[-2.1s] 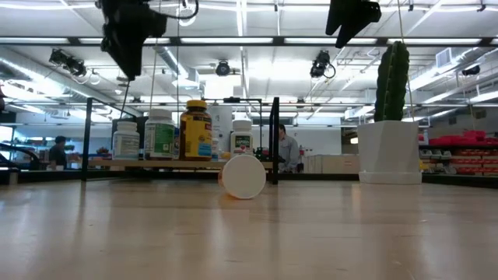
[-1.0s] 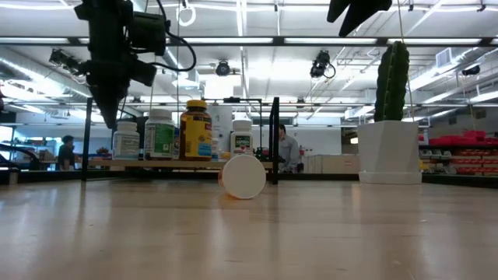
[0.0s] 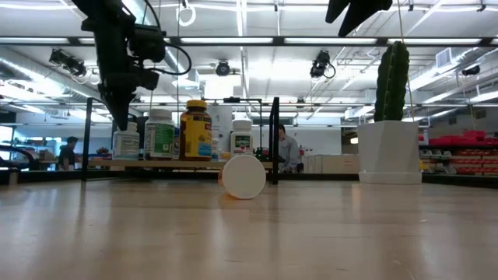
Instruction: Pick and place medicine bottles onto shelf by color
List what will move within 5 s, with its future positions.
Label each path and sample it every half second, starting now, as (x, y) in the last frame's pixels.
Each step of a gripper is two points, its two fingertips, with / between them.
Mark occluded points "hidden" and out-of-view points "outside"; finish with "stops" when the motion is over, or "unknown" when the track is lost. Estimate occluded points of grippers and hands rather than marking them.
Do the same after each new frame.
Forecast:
robot's left gripper: (124, 130)/(124, 130) (128, 132)/(128, 132) (124, 144)/(124, 144) (121, 144)/(121, 144) (118, 144)/(118, 144) (127, 143)/(127, 143) (127, 143)/(127, 143) (134, 141)/(134, 141) (136, 143)/(136, 143) (135, 141)/(135, 142) (141, 107)/(141, 108)

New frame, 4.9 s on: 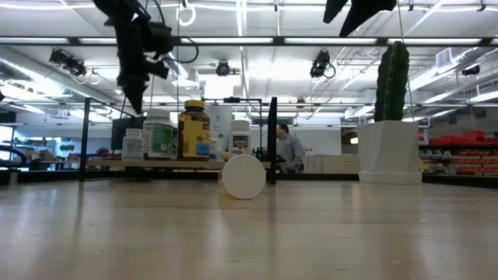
orange pill bottle with white cap: (241, 177) (241, 177) (241, 177) (241, 177) (241, 177) (241, 177) (241, 177) (241, 177) (241, 177) (240, 177) (238, 163)
robot's left gripper: (139, 115)/(139, 115) (161, 71)/(161, 71) (202, 33)/(209, 22) (233, 76)/(240, 61) (239, 117)/(258, 104) (216, 135)/(254, 128) (216, 159)/(283, 139) (210, 175)/(275, 159) (199, 186)/(264, 176) (206, 196)/(263, 188) (219, 195)/(258, 189)
robot's right gripper: (327, 24)/(342, 38) (335, 23)/(348, 36) outside/(374, 15) outside/(383, 14) outside/(408, 15) outside/(425, 4) outside/(412, 11) outside/(417, 7) outside/(423, 2) stops

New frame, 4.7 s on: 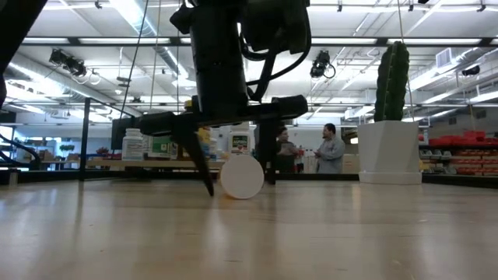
orange pill bottle with white cap: (240, 177) (237, 153) (235, 130) (233, 107) (217, 153) (208, 181) stops
robot's left gripper: (212, 196)/(259, 188) (222, 196)/(259, 189) (215, 167)/(259, 159) (212, 126)/(256, 111) (203, 138)/(254, 120) (224, 94)/(266, 63) (237, 14)/outside (210, 98)/(287, 61) (202, 40)/outside (195, 123)/(262, 101) (162, 141)/(245, 118)
robot's right gripper: outside/(424, 2) outside/(424, 2) outside/(423, 2) outside/(423, 2) outside/(423, 2) outside outside outside outside outside outside

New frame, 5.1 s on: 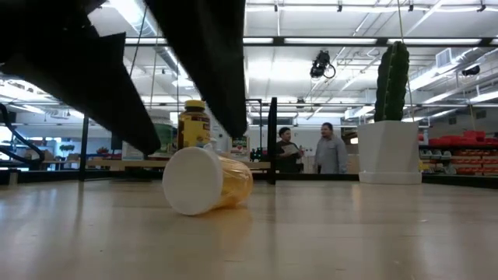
orange pill bottle with white cap: (208, 181) (217, 181) (233, 180) (242, 180) (245, 180) (248, 180) stops
robot's left gripper: (155, 149)/(238, 130) (177, 190)/(268, 184) (192, 192)/(273, 191) (203, 198)/(251, 201) (218, 173)/(239, 174) (236, 58)/(237, 58) outside outside outside outside outside
robot's right gripper: outside outside outside outside outside outside outside/(338, 20) (323, 28)/(270, 45) (288, 149)/(244, 146) (281, 163)/(243, 163) (282, 180)/(249, 177)

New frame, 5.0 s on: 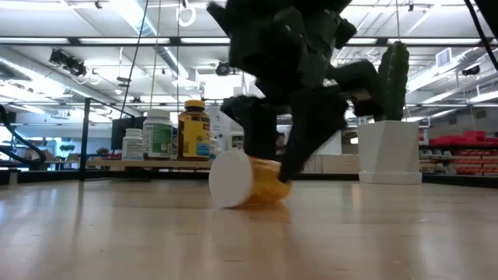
orange pill bottle with white cap: (250, 180) (251, 179) (250, 163) (245, 55) (248, 7) hidden hidden hidden hidden hidden hidden
robot's left gripper: outside outside outside outside outside outside (244, 3)/outside outside outside outside outside
robot's right gripper: (282, 180)/(249, 177) (287, 191)/(257, 189) (281, 176)/(258, 177) (252, 45)/(243, 60) (264, 13)/(258, 30) outside outside outside outside stops

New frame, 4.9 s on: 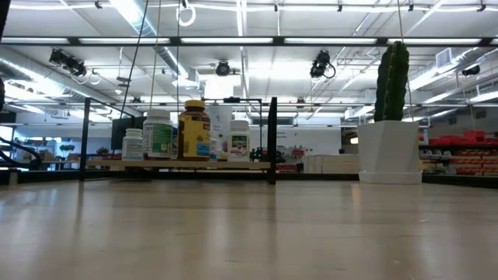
orange pill bottle with white cap: hidden hidden hidden hidden hidden (186, 11) (175, 9) (160, 12) (144, 24) (132, 55) (121, 90)
robot's left gripper: outside outside outside outside (200, 4)/outside (180, 11)/outside (171, 7)/outside (155, 8)/outside (138, 22)/(143, 18) (112, 59)/(114, 56) (119, 85)/(116, 82)
robot's right gripper: outside outside outside outside outside/(313, 0) outside/(317, 4) outside/(323, 14) outside/(320, 18) (315, 2)/(321, 22) (311, 7)/(321, 26) (311, 8)/(321, 26)

